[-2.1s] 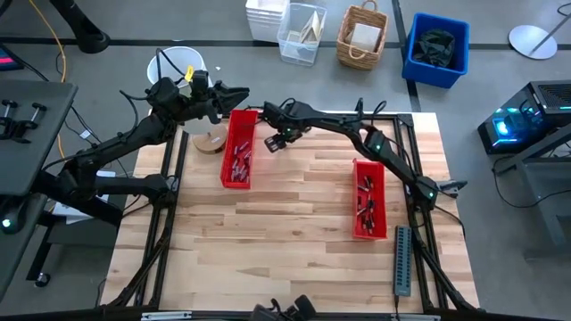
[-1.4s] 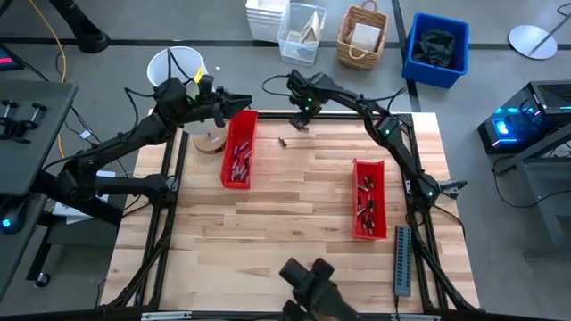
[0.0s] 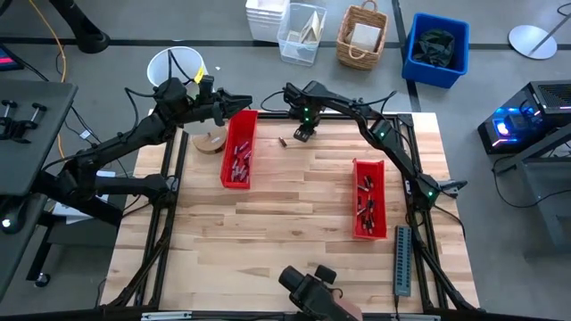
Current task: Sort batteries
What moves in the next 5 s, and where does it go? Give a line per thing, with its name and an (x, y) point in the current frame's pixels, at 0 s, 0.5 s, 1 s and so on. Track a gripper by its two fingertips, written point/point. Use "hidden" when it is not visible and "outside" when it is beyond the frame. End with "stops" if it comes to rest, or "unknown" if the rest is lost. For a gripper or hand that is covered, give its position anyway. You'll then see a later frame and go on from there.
robot's left gripper: (251, 98)/(252, 100) (251, 98)/(252, 101) (251, 98)/(252, 101) (251, 98)/(252, 101) (251, 97)/(252, 101) (251, 97)/(252, 101) (251, 98)/(252, 100) (252, 99)/(252, 102) (255, 102)/(257, 105) (279, 130)/(282, 135) (285, 133)/(285, 142)
robot's right gripper: (309, 135)/(312, 131) (314, 138)/(315, 137) (308, 128)/(308, 127) (349, 155)/(350, 154) (364, 177)/(370, 175) (306, 150)/(317, 146) (278, 146)/(288, 140) (282, 144)/(290, 139) (316, 103)/(322, 98) (368, 61)/(373, 59) (357, 70)/(368, 65)

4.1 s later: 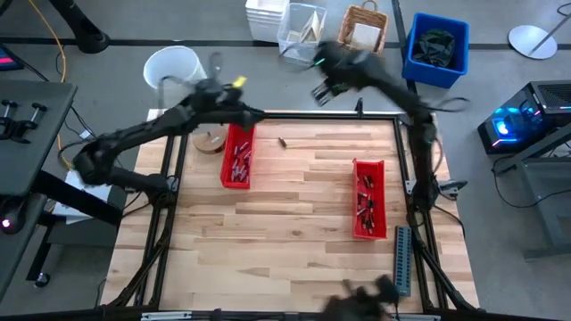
robot's left gripper: (261, 110)/(264, 113) (280, 131)/(282, 136) (285, 134)/(284, 145) (281, 140)/(280, 149) (277, 142)/(277, 149) (259, 140)/(261, 147) (255, 144)/(257, 153) (252, 146)/(259, 156) (256, 147)/(264, 156) (261, 155)/(264, 159) (292, 161)/(293, 162)
robot's right gripper: (330, 90)/(333, 87) (367, 62)/(374, 59) (356, 71)/(366, 67) (349, 76)/(359, 71) (346, 79)/(355, 73) (344, 76)/(353, 70) (341, 73)/(350, 68) (340, 74)/(349, 68) (340, 74)/(349, 68) (340, 75)/(349, 69) (351, 72)/(360, 66)

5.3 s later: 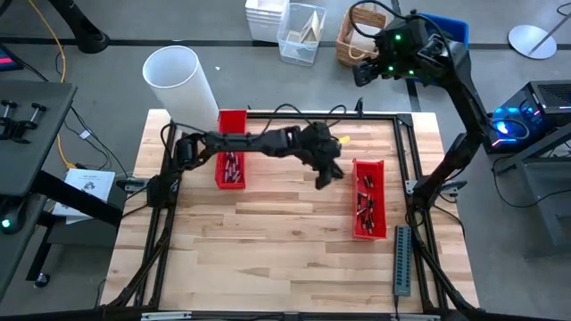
robot's left gripper: (337, 173)/(337, 174) (367, 181)/(367, 183) (352, 164)/(352, 174) (267, 124)/(268, 130) (227, 153)/(227, 153) (225, 154)/(225, 154) (225, 155)/(225, 155) (218, 154)/(218, 154) (218, 158)/(218, 158) (224, 167)/(224, 167) (224, 173)/(224, 173)
robot's right gripper: (357, 68)/(368, 64) (357, 65)/(367, 63) (357, 68)/(367, 63) (363, 106)/(366, 101) (351, 159)/(351, 159) (365, 181)/(365, 181) (369, 175)/(369, 175) (352, 187)/(352, 187) (351, 196)/(351, 196) stops

